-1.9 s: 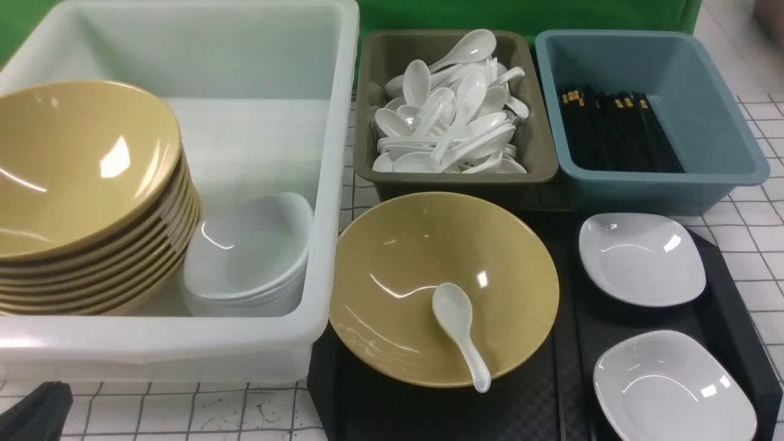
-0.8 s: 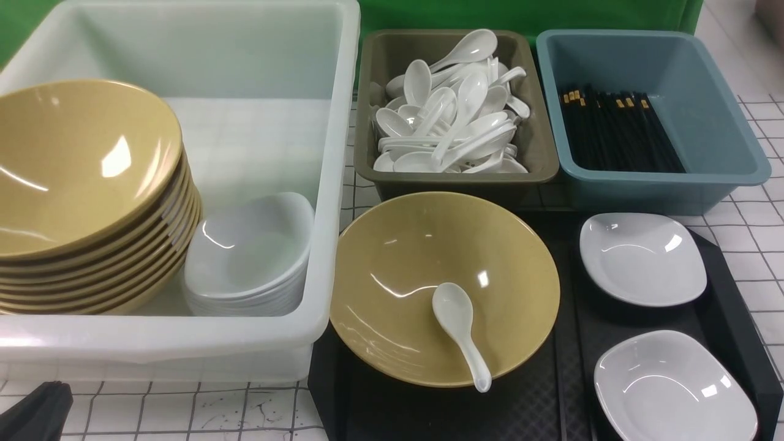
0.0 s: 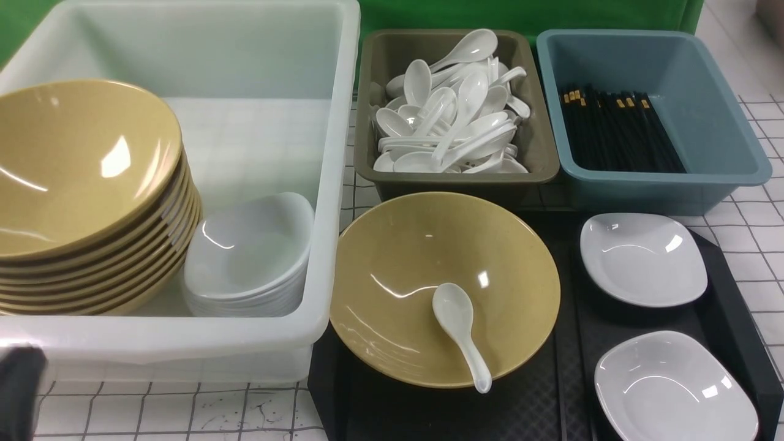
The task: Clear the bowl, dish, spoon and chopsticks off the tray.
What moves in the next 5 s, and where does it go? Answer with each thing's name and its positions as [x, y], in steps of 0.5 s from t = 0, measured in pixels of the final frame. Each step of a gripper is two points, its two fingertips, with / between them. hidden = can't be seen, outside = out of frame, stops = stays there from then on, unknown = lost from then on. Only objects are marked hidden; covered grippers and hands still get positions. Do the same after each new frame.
white soup spoon: [459, 330] [459, 330] [459, 330] [459, 330] [459, 330] [456, 300] [446, 225] [437, 150] hidden hidden hidden
large tan bowl: [445, 289] [445, 289] [445, 289] [445, 289] [445, 289] [445, 289] [445, 289] [445, 289] [445, 289] [445, 289] [464, 298]
robot's left gripper: [29, 355]/[29, 355] outside outside [384, 248]/[384, 248] [447, 284]/[481, 306] [442, 322]/[463, 337] [503, 154]/[514, 160] [457, 74]/[466, 75] [430, 48]/[474, 63] [499, 307]/[499, 307] [585, 337]/[586, 338]
robot's right gripper: outside outside outside outside [753, 381]/[757, 379] [745, 379]/[749, 376] [746, 370]/[750, 367] [746, 363]/[750, 360] [745, 365]/[750, 362] stops

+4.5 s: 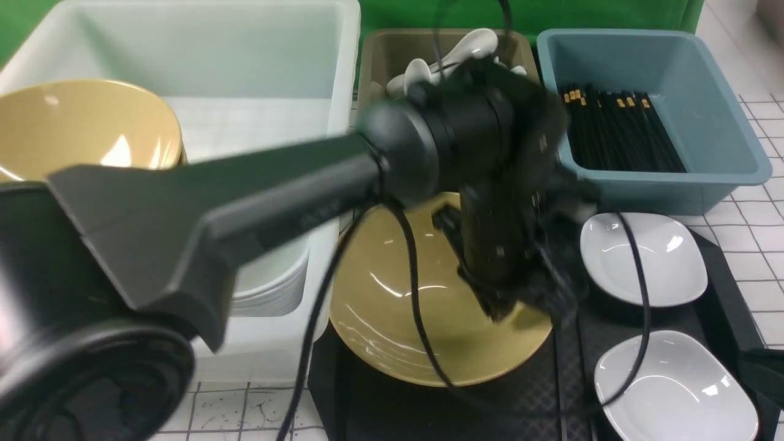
large tan bowl: [445, 289] [464, 298] [483, 307] [502, 316] [487, 222] [472, 127] [76, 103] [54, 147] [52, 153] stops
small white dish: [675, 392] [675, 392] [675, 392] [675, 392] [675, 392] [675, 392] [675, 392] [675, 392] [675, 392] [666, 385] [528, 194]
robot's left gripper: [499, 307]/[499, 307] [585, 337]/[586, 338] [428, 189]/[458, 217] [437, 254]/[450, 272] [433, 188]/[434, 189] [369, 53]/[370, 54] outside outside outside outside outside
robot's right gripper: [744, 368]/[749, 365] [744, 369]/[749, 366] [743, 373]/[748, 370] [743, 375]/[748, 372] [742, 370]/[747, 366] [741, 368]/[748, 364] [741, 365]/[749, 360] [737, 362]/[748, 357] [709, 372]/[758, 354] [681, 388]/[703, 380] [583, 171]/[589, 168]

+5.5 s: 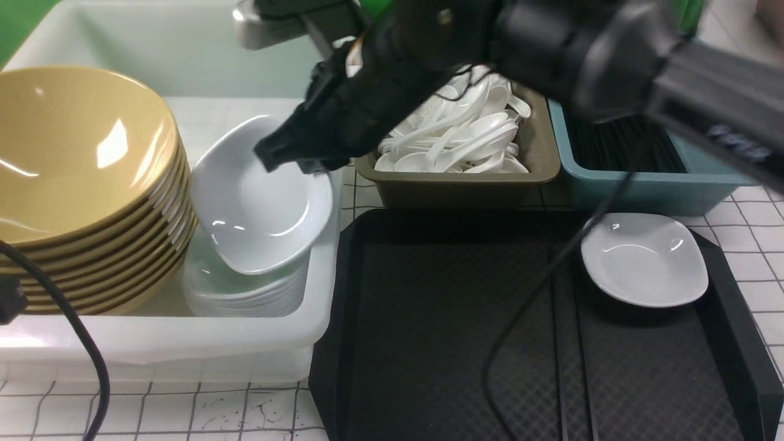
small white dish: [261, 196] [249, 236] [243, 244] stops
small white dish: [643, 258] [643, 258] [643, 258] [636, 263] [629, 268] [615, 259] [524, 195] [287, 171] [244, 241] stops
robot's left gripper: outside outside outside [17, 252]/[17, 252] [18, 251]/[18, 251] [20, 251]/[20, 251] [20, 249]/[20, 249] [21, 246]/[21, 246] stops
robot's right gripper: [307, 164]/[314, 161] [323, 179]/[357, 160] [662, 265]/[668, 264] [593, 286]/[597, 286] [660, 280]/[705, 286] [648, 283]/[663, 286] [566, 166]/[572, 166] [327, 166]/[334, 166] [296, 199]/[327, 191] [580, 328]/[612, 324] [577, 351]/[602, 344]

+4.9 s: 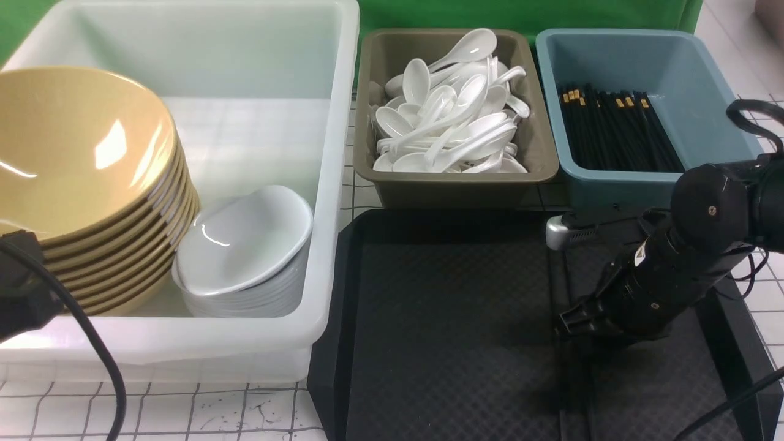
black chopstick: [577, 344] [577, 344] [581, 342] [586, 341] [589, 339] [587, 335] [585, 331] [589, 319] [615, 272] [635, 223] [627, 165]
black chopstick: [557, 347] [557, 347] [566, 345] [574, 343] [577, 344] [556, 354] [536, 363] [519, 371] stops
robot's right gripper: [576, 350]/[604, 343] [601, 354]/[610, 350] [552, 359]/[583, 348] [574, 358]/[584, 353] [585, 352]/[594, 346] [585, 356]/[593, 349] [621, 310]/[624, 307] [597, 352]/[607, 342] [588, 356]/[593, 351] [642, 177]/[647, 173] [625, 124]/[634, 122]

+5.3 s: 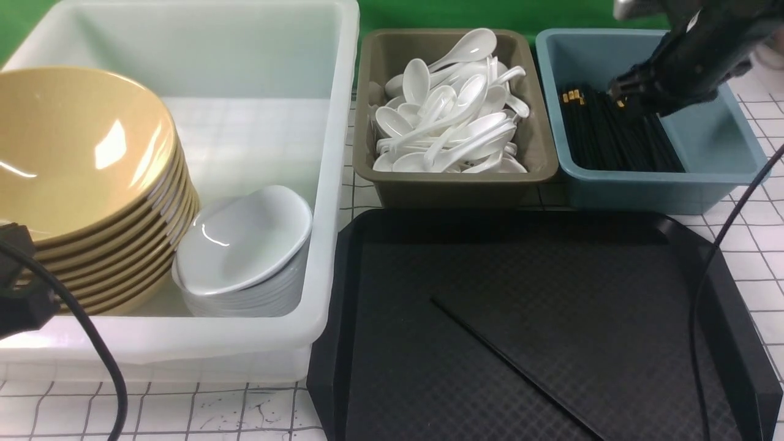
black chopstick: [519, 371] [530, 367] [540, 362] [555, 336] [584, 221] [607, 130] [603, 130] stops
robot's right gripper: [623, 117]/[654, 112] [568, 356]/[595, 329] [560, 420]/[575, 401] [574, 318]/[578, 312] [621, 95]/[627, 94] [600, 147]/[623, 144] outside [738, 234]/[742, 232] outside outside outside

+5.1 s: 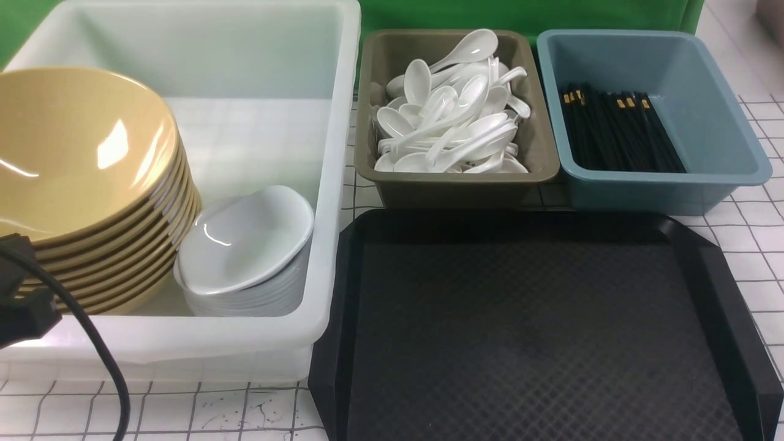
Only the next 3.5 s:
robot's left gripper: [20, 250]/[20, 250] [21, 251]/[21, 251] [24, 257]/[24, 257] [29, 389]/[29, 389] [63, 397]/[63, 397] stops

